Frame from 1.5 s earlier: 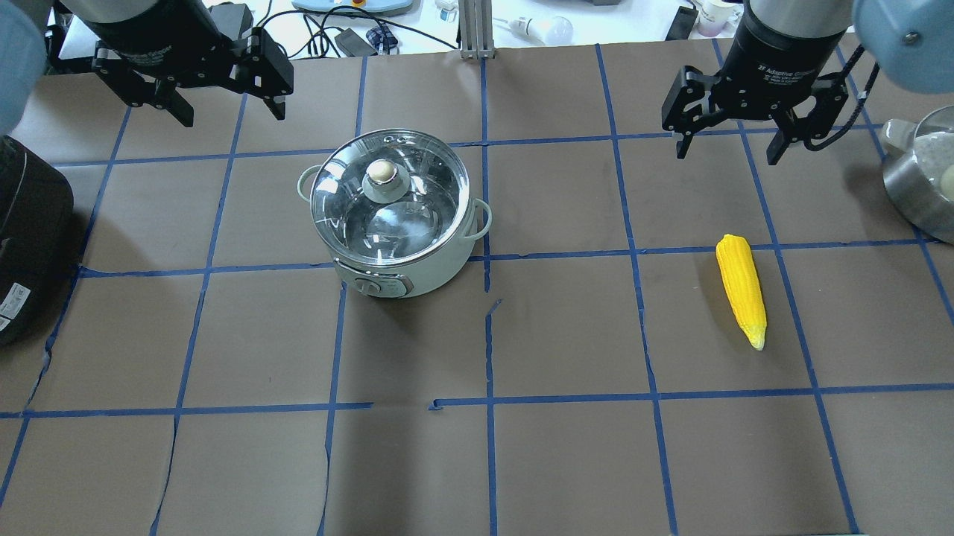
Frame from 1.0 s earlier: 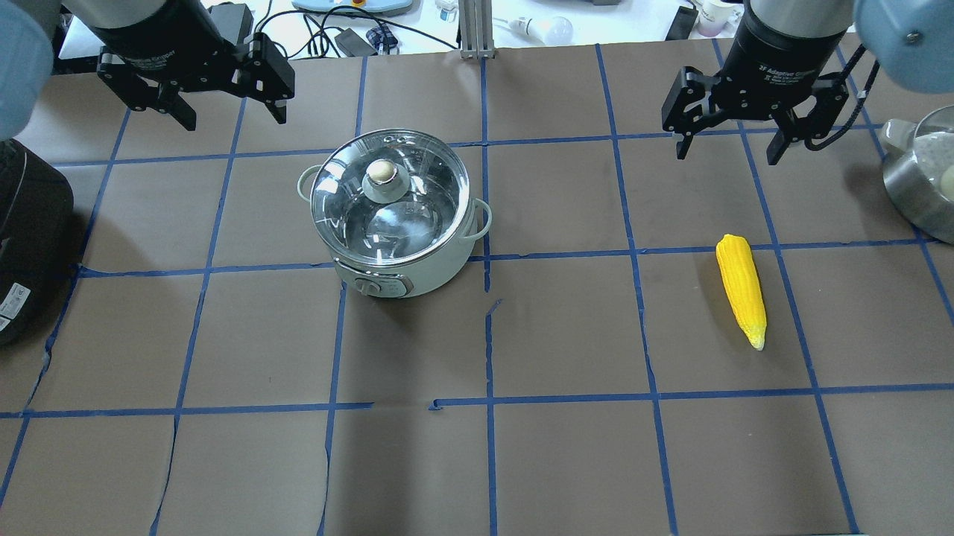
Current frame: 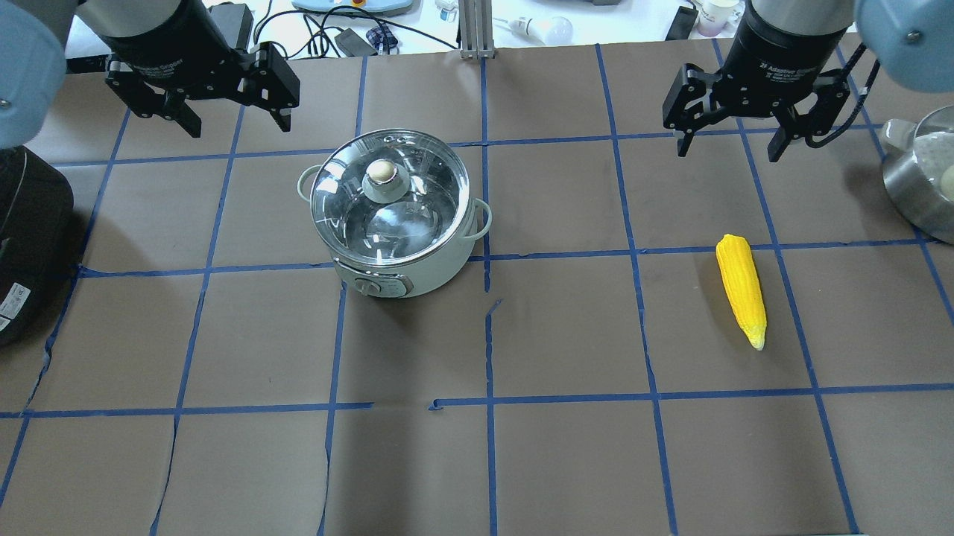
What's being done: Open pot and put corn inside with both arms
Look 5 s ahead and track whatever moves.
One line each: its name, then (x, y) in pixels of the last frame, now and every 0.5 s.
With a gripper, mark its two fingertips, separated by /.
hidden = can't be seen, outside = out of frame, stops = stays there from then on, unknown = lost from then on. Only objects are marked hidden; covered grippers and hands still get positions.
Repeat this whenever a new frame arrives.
glass pot lid: (391, 198) (391, 198) (391, 198) (391, 198) (391, 198) (391, 198) (391, 198) (392, 198) (393, 191) (346, 199) (283, 211)
robot's left gripper: (203, 131)/(285, 124) (203, 139)/(285, 133) (214, 140)/(294, 133) (301, 140)/(370, 132) (339, 160)/(401, 153) (348, 177)/(407, 171) (359, 180)/(401, 176) (367, 179)/(405, 175) (373, 173)/(404, 170) (328, 139)/(362, 135) (220, 147)/(252, 143)
robot's right gripper: (685, 150)/(768, 155) (684, 150)/(768, 155) (686, 151)/(769, 155) (684, 150)/(767, 155) (684, 150)/(768, 155) (685, 150)/(769, 155) (687, 152)/(770, 156) (687, 157)/(770, 161) (689, 160)/(771, 164) (687, 159)/(769, 164) (705, 163)/(784, 166)

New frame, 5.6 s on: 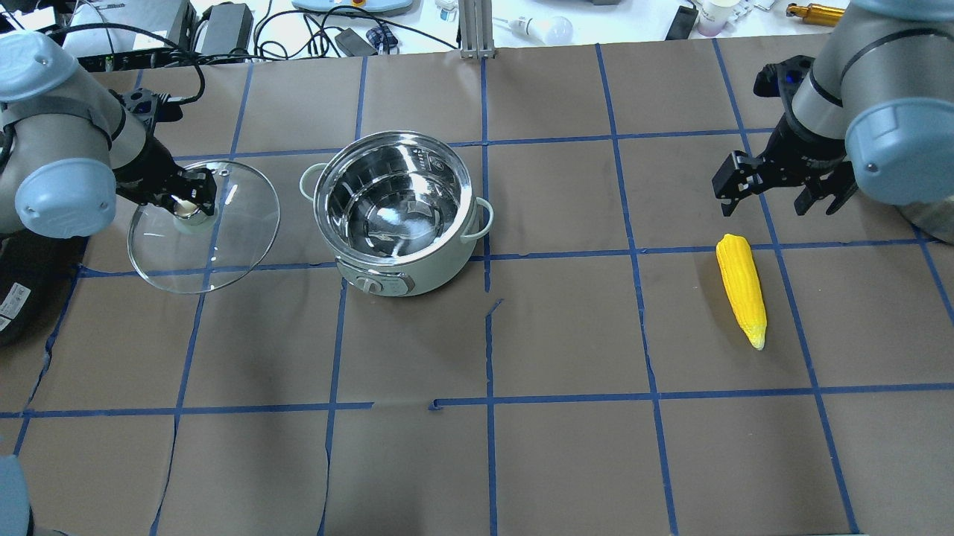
glass pot lid: (204, 226) (202, 249) (203, 265) stops
yellow corn cob: (741, 289) (741, 289) (742, 288) (743, 284) (697, 240) (631, 178) (536, 166) (445, 169) (425, 186) (408, 202) (401, 210)
robot's left gripper: (181, 211)/(210, 210) (177, 242)/(205, 241) (182, 250)/(209, 249) (164, 241)/(214, 239) (131, 179)/(194, 176) (137, 153)/(215, 147) (141, 171)/(223, 164) (176, 176)/(259, 170) (180, 175)/(264, 169) (182, 156)/(264, 150) (183, 150)/(265, 144)
robot's right gripper: (729, 209)/(796, 208) (724, 263)/(783, 260) (716, 284)/(771, 279) (722, 284)/(760, 281) (729, 233)/(756, 232) (637, 157)/(663, 159) (509, 128)/(532, 130) (436, 148)/(459, 147) (410, 158)/(433, 157) (380, 167)/(431, 164) (410, 135)/(471, 135)

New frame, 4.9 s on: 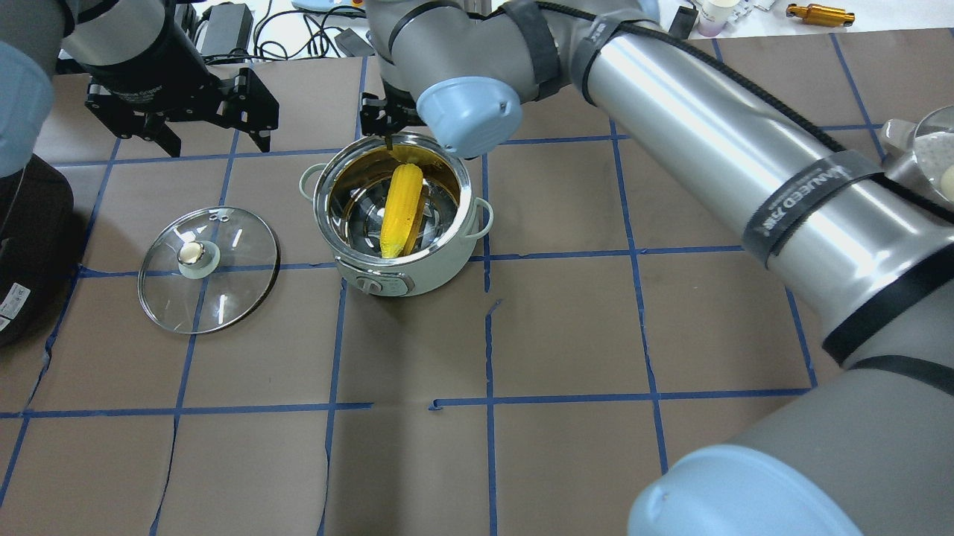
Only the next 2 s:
robot's left gripper: (183, 150)/(265, 145) (185, 144)/(266, 138) (200, 143)/(279, 137) stops
robot's right gripper: (397, 144)/(458, 143) (545, 96)/(611, 99) (651, 139)/(725, 141) (666, 157)/(745, 159) (670, 163)/(749, 159)

